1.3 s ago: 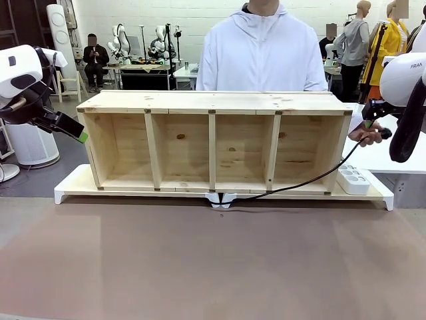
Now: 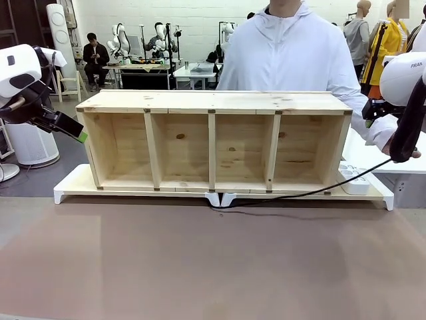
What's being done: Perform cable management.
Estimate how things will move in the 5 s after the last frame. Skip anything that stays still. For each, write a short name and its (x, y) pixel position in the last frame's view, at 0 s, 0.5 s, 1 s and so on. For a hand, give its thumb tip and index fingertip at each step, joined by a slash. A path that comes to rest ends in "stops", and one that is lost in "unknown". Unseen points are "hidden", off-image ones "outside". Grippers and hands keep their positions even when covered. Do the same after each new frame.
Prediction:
black power cable: (310, 193) (312, 210) (312, 229) (315, 233) (325, 234) (335, 235) (341, 236) stops
human hand: (420, 154)/(407, 159) (419, 152)/(407, 161) outside outside outside outside (342, 161)/(344, 166) (342, 161)/(344, 167) (342, 159)/(343, 166) (342, 160)/(345, 165) (342, 161)/(347, 165)

